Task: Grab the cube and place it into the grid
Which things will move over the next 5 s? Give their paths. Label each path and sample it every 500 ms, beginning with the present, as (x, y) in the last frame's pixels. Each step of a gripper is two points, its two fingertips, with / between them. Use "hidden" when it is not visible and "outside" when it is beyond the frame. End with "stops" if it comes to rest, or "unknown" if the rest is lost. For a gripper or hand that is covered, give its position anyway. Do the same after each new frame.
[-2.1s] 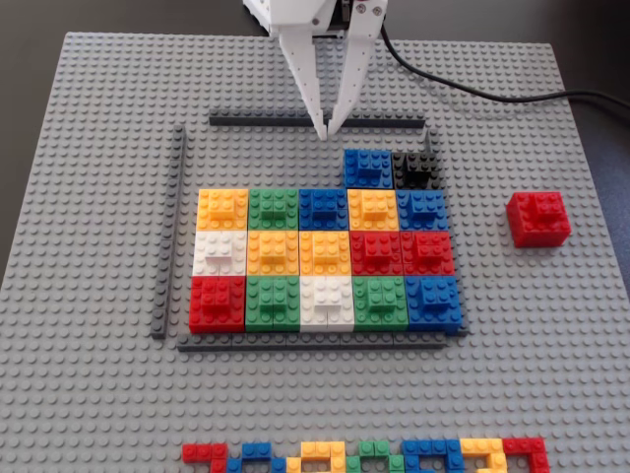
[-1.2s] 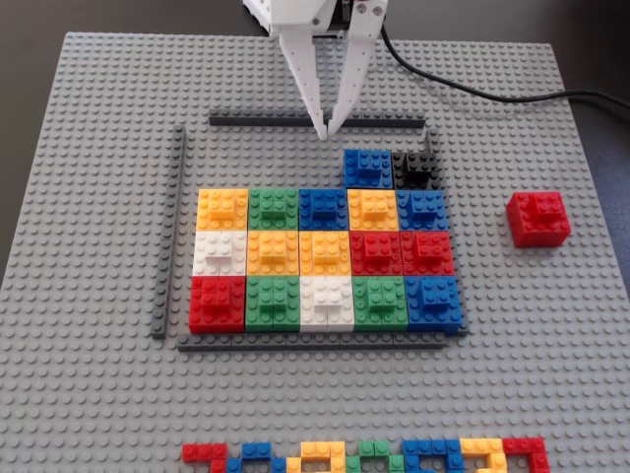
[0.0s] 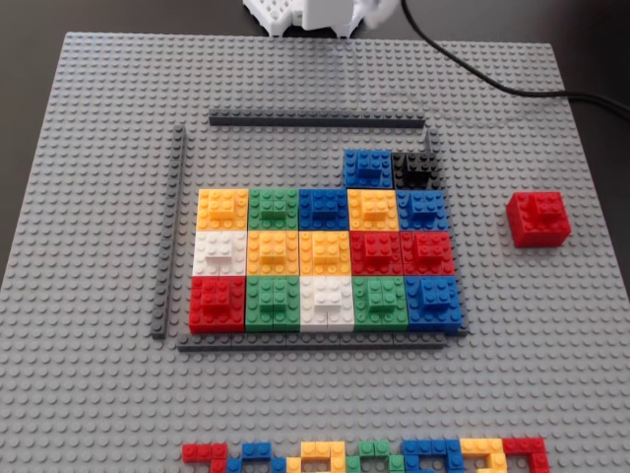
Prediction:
white gripper: (370, 28)/(378, 23) (460, 5)/(467, 2) (552, 21)/(559, 17) (573, 97)/(580, 92) (559, 143)/(593, 141) (537, 182)/(604, 183) (529, 200)/(602, 200) (529, 208)/(603, 208) (530, 209)/(592, 209) (530, 210)/(579, 208) (530, 211)/(565, 208)

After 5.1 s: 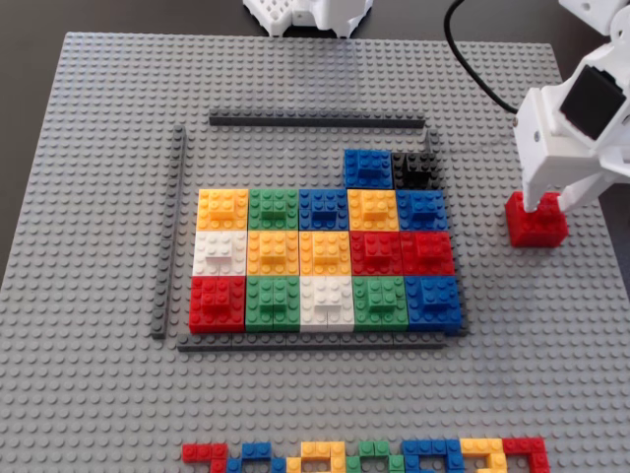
red lego cube: (537, 219) (537, 176) (537, 133) (486, 90) (399, 87) (324, 113) (305, 153) (316, 164) (321, 171) stops
white gripper: (530, 211)/(562, 208) (529, 166)/(564, 162) (528, 121)/(565, 115) (474, 76)/(513, 70) (385, 72)/(423, 69) (308, 99)/(344, 101) (289, 141)/(324, 141) (300, 156)/(334, 156) (305, 165)/(343, 166) (302, 167)/(348, 169) (301, 163)/(351, 166)

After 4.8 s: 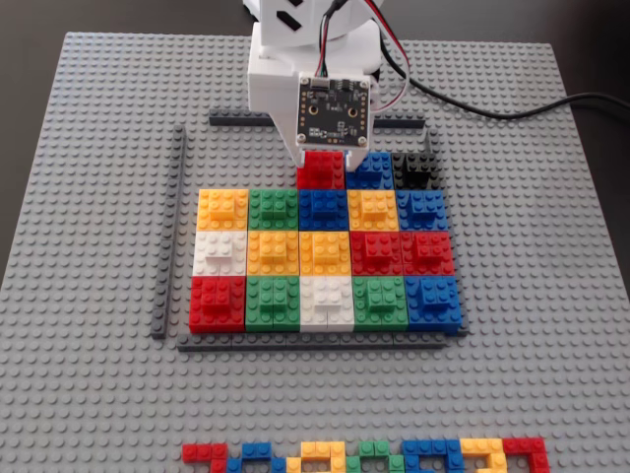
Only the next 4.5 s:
white gripper: (300, 168)/(350, 170) (301, 157)/(353, 160) (316, 133)/(333, 130) (306, 121)/(314, 116) (288, 113)/(296, 108) (270, 105)/(279, 100) (277, 120)/(286, 114) (294, 133)/(303, 128) (299, 139)/(308, 134) (296, 139)/(304, 134)

